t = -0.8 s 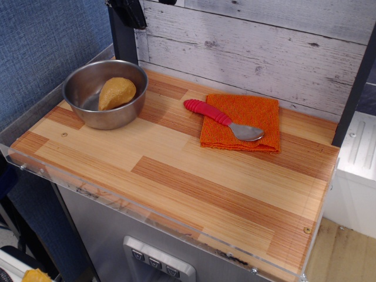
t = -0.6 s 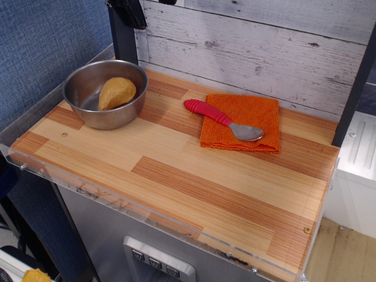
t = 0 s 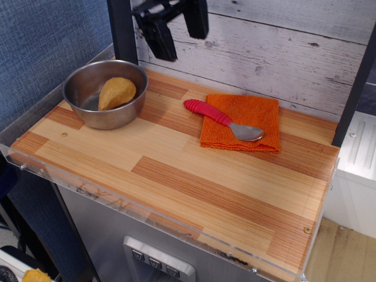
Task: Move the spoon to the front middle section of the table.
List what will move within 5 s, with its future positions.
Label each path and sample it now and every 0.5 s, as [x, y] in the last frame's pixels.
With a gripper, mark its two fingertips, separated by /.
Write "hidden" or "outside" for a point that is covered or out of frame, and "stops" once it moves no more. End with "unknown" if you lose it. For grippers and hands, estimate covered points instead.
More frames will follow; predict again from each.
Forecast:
red-handled metal spoon: [224, 120] [224, 120] [224, 120] [224, 120] [224, 120] [224, 120] [225, 121] [236, 109] [229, 95] [189, 102] [160, 125]
folded orange cloth: [241, 123] [241, 123] [241, 123] [241, 123] [241, 123] [241, 123] [243, 123] [251, 128] [257, 131] stops
black robot gripper: [171, 60]/[200, 38] [180, 86]/[208, 66] [182, 106]/[209, 89] [188, 110]/[210, 95] [194, 114]/[212, 102] [200, 118]/[214, 109] [202, 119]/[214, 110] [211, 106]/[225, 97] [201, 92]/[216, 83] [159, 99]/[177, 89] [131, 121]/[150, 112]

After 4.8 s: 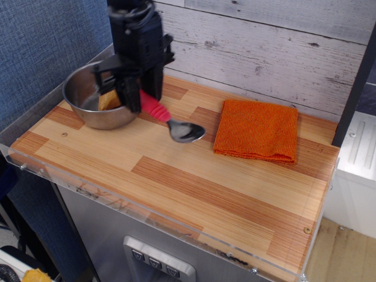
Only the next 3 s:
red-handled metal spoon: [164, 115] [154, 142] [143, 169] [143, 176] stops
black robot gripper: [135, 112]/[153, 102] [127, 136]/[146, 127] [119, 160]/[139, 153] [119, 167]/[141, 159] [116, 164]/[145, 155] [116, 150]/[154, 139] [124, 124]/[164, 114]

